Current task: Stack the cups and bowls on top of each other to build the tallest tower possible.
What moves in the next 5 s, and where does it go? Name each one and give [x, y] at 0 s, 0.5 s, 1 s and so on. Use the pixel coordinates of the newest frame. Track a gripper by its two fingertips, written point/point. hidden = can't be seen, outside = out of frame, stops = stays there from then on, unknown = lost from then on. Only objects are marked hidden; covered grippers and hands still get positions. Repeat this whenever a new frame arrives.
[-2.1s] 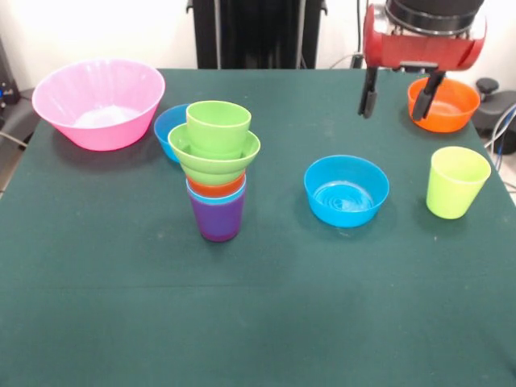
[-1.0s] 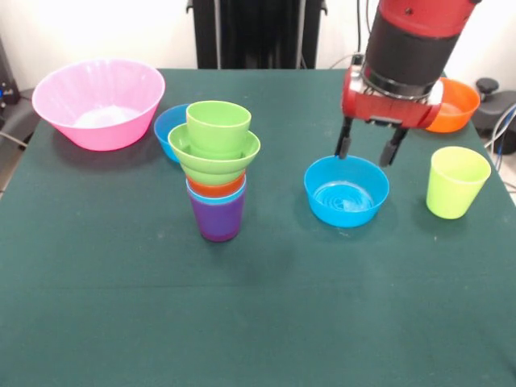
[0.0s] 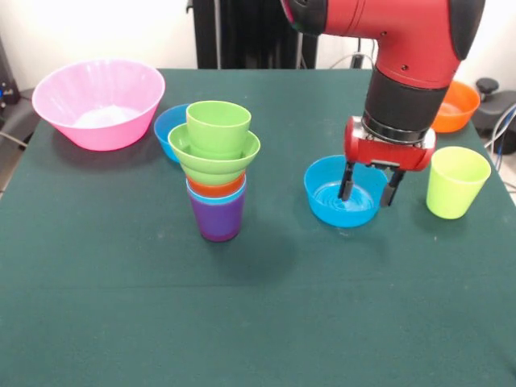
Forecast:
blue plastic bowl: [346, 190] [344, 190] [350, 184] [354, 177] [349, 173] [320, 182] [314, 184] [314, 184] [314, 184] [315, 184] [313, 179]
gripper: [383, 204]/[353, 199] [389, 196]/[360, 191] [391, 198]/[362, 193] [390, 206]/[361, 200] [383, 203]/[355, 197] [381, 191]/[353, 184] [391, 179]/[361, 172] [387, 181]/[358, 174] [375, 184]/[348, 177] [367, 186]/[341, 179] [348, 186]/[347, 186]

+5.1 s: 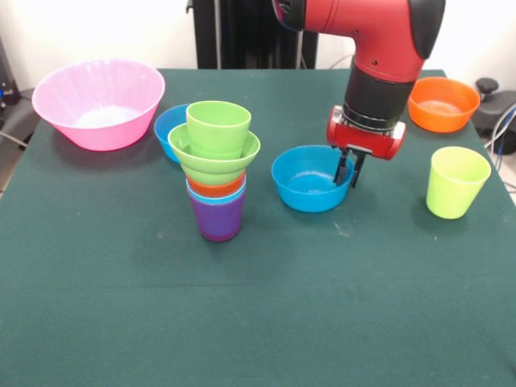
blue plastic bowl: [313, 178] [310, 168] [311, 121] [321, 94] [321, 78] [309, 53] [299, 35] [285, 24] [254, 23] [221, 34] [205, 52]
gripper: [347, 186]/[347, 186] [345, 183]/[345, 183] [346, 141]/[346, 141] [360, 114]/[360, 114] [367, 97]/[367, 97] [357, 76]/[357, 76] [352, 53]/[352, 53] [341, 44]/[341, 44] [303, 49]/[303, 49] [269, 61]/[269, 61] [252, 85]/[252, 85]

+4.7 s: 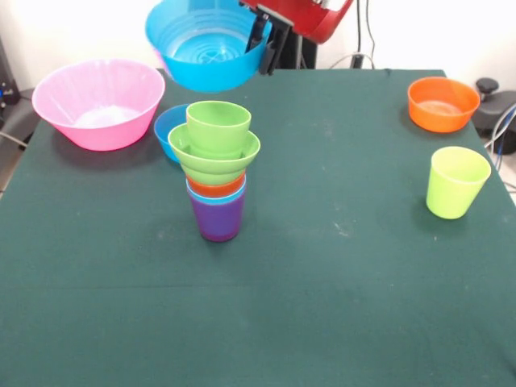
blue plastic bowl: [209, 40] [202, 60] [206, 81] [212, 89] [218, 97] [221, 101] [222, 102] [220, 101] [210, 99] [204, 97] [199, 95]
gripper: [259, 70]/[259, 70] [253, 93]/[253, 93] [256, 114]/[256, 114] [258, 126]/[258, 126] [263, 126]/[263, 126] [263, 131]/[263, 131] [263, 133]/[263, 133] [263, 132]/[263, 132] [252, 130]/[252, 130] [241, 126]/[241, 126] [241, 126]/[241, 126]

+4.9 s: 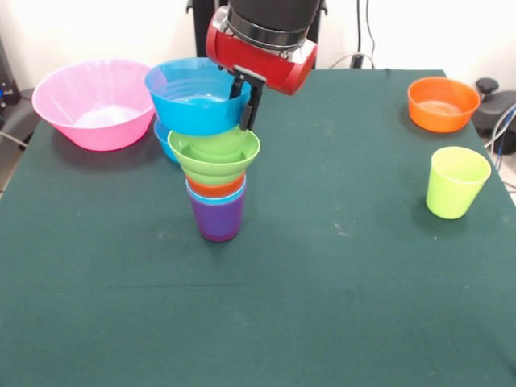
blue plastic bowl: [198, 95] [202, 97] [202, 97] [203, 97] [206, 97] [212, 98] [212, 99] [210, 104] [208, 109] stops
gripper: [240, 125]/[240, 125] [244, 127]/[244, 127] [245, 127]/[245, 127] [245, 127]/[245, 127] [248, 127]/[248, 127] [255, 128]/[255, 128] [255, 128]/[255, 128] [254, 135]/[254, 135] stops

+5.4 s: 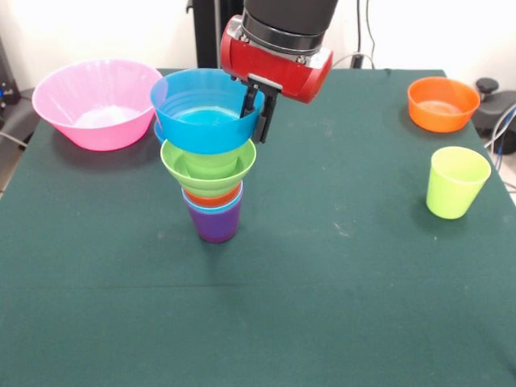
blue plastic bowl: [207, 110] [208, 110] [208, 110] [208, 110] [231, 102] [235, 98] [235, 98] [236, 99] [234, 100] stops
gripper: [253, 138]/[253, 138] [253, 138]/[253, 138] [253, 138]/[253, 138] [253, 138]/[253, 138] [271, 146]/[238, 132] [272, 143]/[239, 130] [272, 143]/[239, 130] [274, 144]/[241, 131] [273, 145]/[239, 133] [272, 144]/[238, 132] [280, 143]/[246, 132]

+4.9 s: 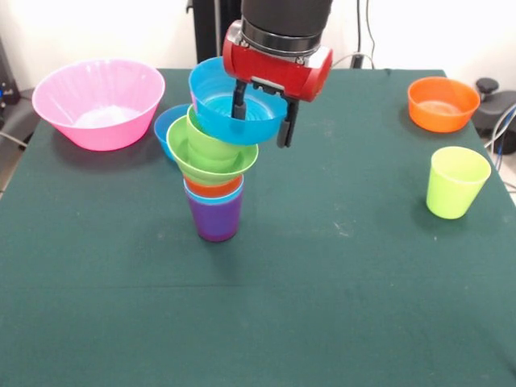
blue plastic bowl: [238, 100] [215, 110] [216, 108] [216, 107] [220, 106] [236, 99] [243, 95] [244, 85] [242, 79] [231, 78] [217, 80]
gripper: [279, 144]/[245, 132] [265, 134]/[263, 134] [265, 130]/[265, 130] [265, 131]/[265, 131] [268, 128]/[268, 128] [284, 119]/[284, 119] [292, 112]/[292, 112] [292, 106]/[292, 106] [292, 98]/[292, 98] [280, 99]/[280, 99] [265, 100]/[265, 100]

